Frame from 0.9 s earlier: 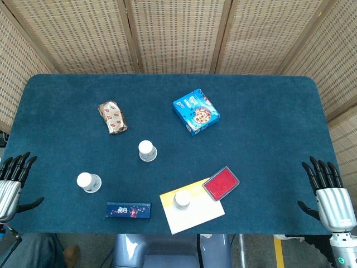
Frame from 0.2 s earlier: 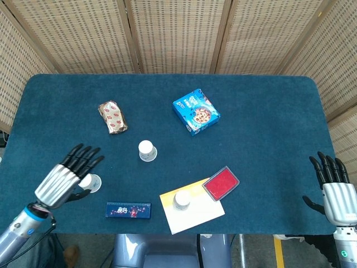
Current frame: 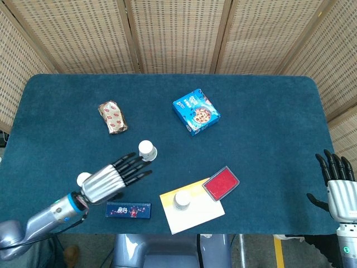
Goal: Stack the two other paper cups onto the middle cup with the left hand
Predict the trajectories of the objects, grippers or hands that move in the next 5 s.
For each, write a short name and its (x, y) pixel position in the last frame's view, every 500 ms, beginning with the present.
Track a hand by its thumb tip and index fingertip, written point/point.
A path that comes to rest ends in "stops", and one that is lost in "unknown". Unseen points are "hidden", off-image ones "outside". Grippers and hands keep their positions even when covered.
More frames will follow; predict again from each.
white paper cup: (182, 200) (182, 200) (182, 200) (185, 186) (158, 143) (149, 144) (147, 147) stops
left robot hand: (123, 194)/(152, 171) (182, 204)/(204, 194) (187, 203)/(202, 197) (185, 190)/(200, 180) (153, 148)/(170, 129) (145, 147)/(161, 128) (142, 151)/(164, 125) (130, 163)/(155, 133) (99, 183)/(121, 154) (79, 191)/(94, 168) (79, 191)/(89, 173)
right robot hand: (307, 194)/(316, 155) (313, 190)/(326, 150) (319, 189)/(333, 149) (320, 189)/(334, 149) (317, 190)/(331, 150) (318, 189)/(332, 150) (318, 190)/(332, 150) (317, 190)/(331, 150) (315, 191)/(328, 151) stops

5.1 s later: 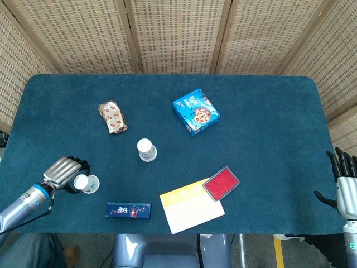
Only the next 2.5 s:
white paper cup: (87, 184) (99, 164) (128, 143) (139, 141) (143, 143) (147, 148)
left robot hand: (79, 191)/(88, 174) (90, 174)/(97, 156) (119, 151)/(128, 132) (133, 148)/(140, 131) (137, 149)/(144, 132) (140, 151)/(156, 116)
right robot hand: (315, 192)/(327, 151) (315, 192)/(328, 151) (316, 191)/(330, 151) (320, 190)/(334, 150) stops

